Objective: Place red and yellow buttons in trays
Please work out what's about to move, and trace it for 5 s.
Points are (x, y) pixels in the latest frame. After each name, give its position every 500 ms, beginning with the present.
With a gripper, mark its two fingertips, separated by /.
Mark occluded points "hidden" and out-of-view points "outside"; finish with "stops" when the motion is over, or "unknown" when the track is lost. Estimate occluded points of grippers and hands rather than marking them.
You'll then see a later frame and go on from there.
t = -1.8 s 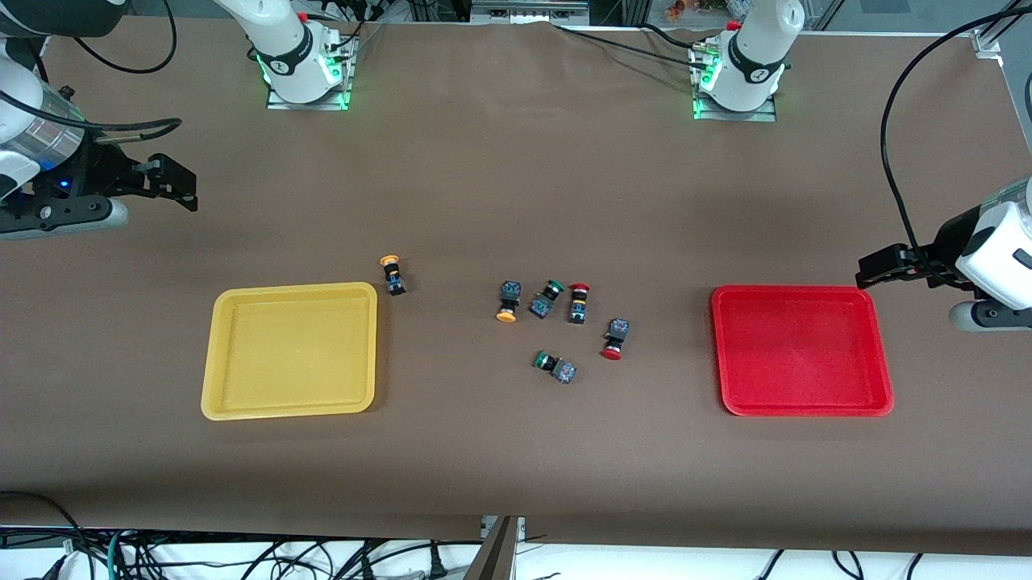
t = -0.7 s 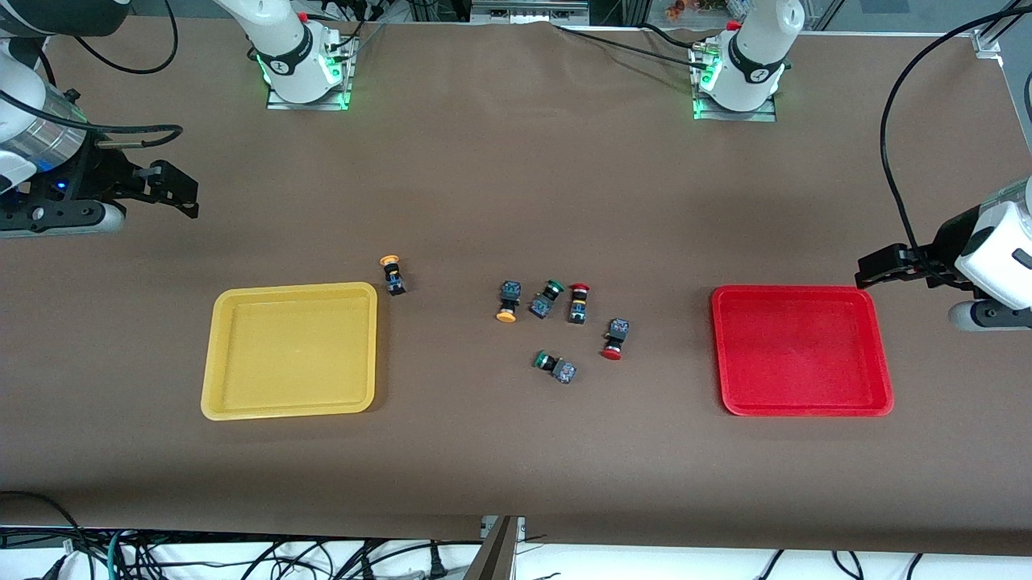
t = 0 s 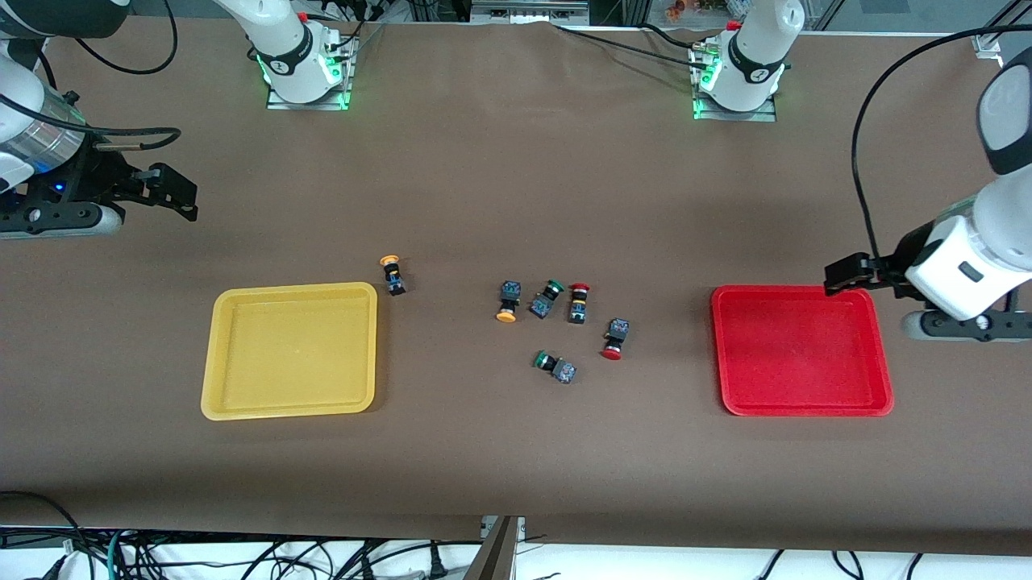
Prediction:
yellow push button: (392, 274) (392, 274) (392, 274) (392, 274) (392, 274) hidden hidden hidden (405, 270) (403, 271) (312, 295)
red push button: (616, 338) (616, 338) (616, 338) (616, 338) (616, 338) hidden hidden hidden (791, 339) (829, 335) (827, 335)
robot's left gripper: (829, 289)/(892, 290) (748, 303)/(808, 311) (646, 336)/(697, 343) (620, 344)/(666, 349) (609, 347)/(653, 352) (600, 340)/(642, 346) (613, 343)/(632, 346) (711, 363)/(730, 365) (779, 346)/(796, 347) (818, 344)/(836, 343) (812, 342)/(837, 343)
robot's right gripper: (126, 220)/(192, 217) (144, 238)/(207, 235) (185, 258)/(242, 253) (244, 274)/(297, 264) (361, 286)/(408, 277) (378, 298)/(421, 289) (379, 292)/(420, 284) (383, 287)/(415, 282) (388, 283)/(412, 280) (391, 284)/(406, 282) (303, 307)/(319, 303)

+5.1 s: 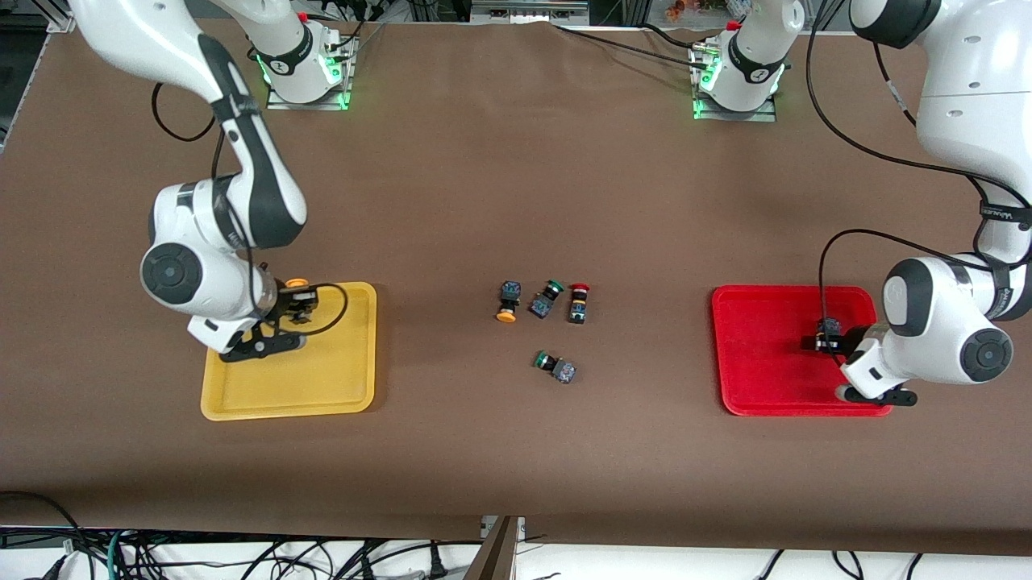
yellow push button: (298, 298) (317, 316) (329, 322) (329, 322) (329, 322) hidden hidden (329, 322) stops
yellow push button: (508, 301) (508, 301) (508, 301) (508, 301) (508, 301) (508, 301) (508, 301) (508, 301) (507, 301) (505, 302) (469, 311)
red push button: (577, 303) (577, 303) (577, 303) (577, 303) (577, 303) hidden hidden (767, 331) (758, 335) stops
robot's left gripper: (804, 343)/(834, 345) (692, 336)/(737, 338) (597, 322)/(640, 321) (568, 316)/(610, 316) (569, 316)/(589, 316) (628, 350)/(643, 349) (721, 351)/(736, 351) (763, 343)/(778, 343) (749, 346)/(767, 347) (763, 363)/(810, 366) (824, 301)/(885, 304)
robot's right gripper: (292, 311)/(309, 308) (307, 324)/(323, 321) (313, 323)/(355, 321) (386, 307)/(429, 315) (397, 308)/(439, 317) (385, 313)/(428, 320) (441, 302)/(480, 316) (475, 290)/(510, 308) (493, 275)/(528, 292) (495, 285)/(518, 296) (481, 296)/(497, 304)

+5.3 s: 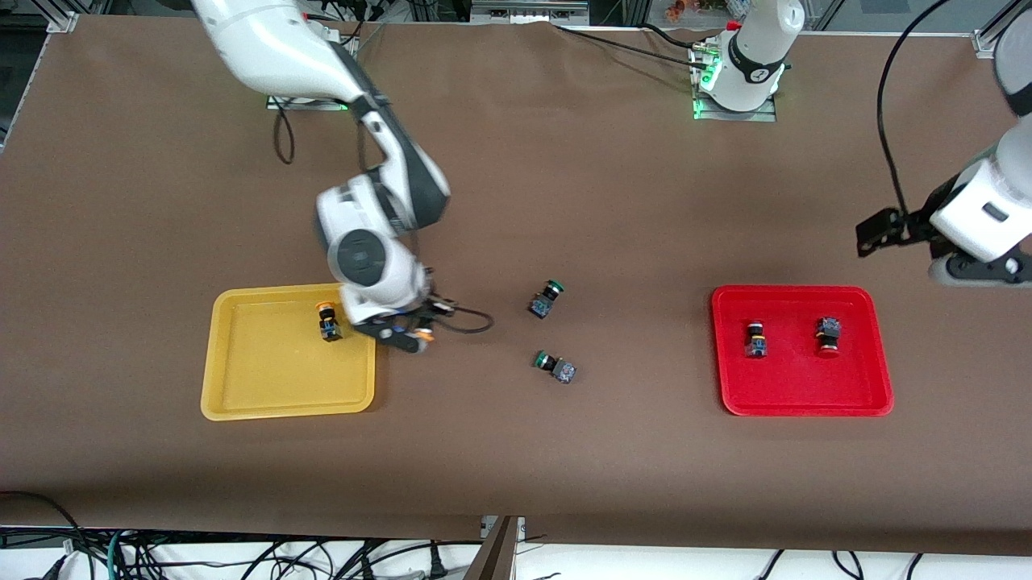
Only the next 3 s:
yellow push button: (424, 322) (330, 324) (309, 343) (288, 362) (273, 377) stops
robot's left gripper: (861, 249)/(927, 250) (852, 218)/(916, 215) (851, 217)/(914, 214) (845, 219)/(908, 215) (849, 232)/(913, 229) stops
robot's right gripper: (418, 302)/(437, 309) (319, 302)/(340, 305) (240, 318)/(261, 318) (260, 329)/(285, 331) (260, 330)/(301, 334) (216, 315)/(262, 317) (173, 250)/(229, 248)

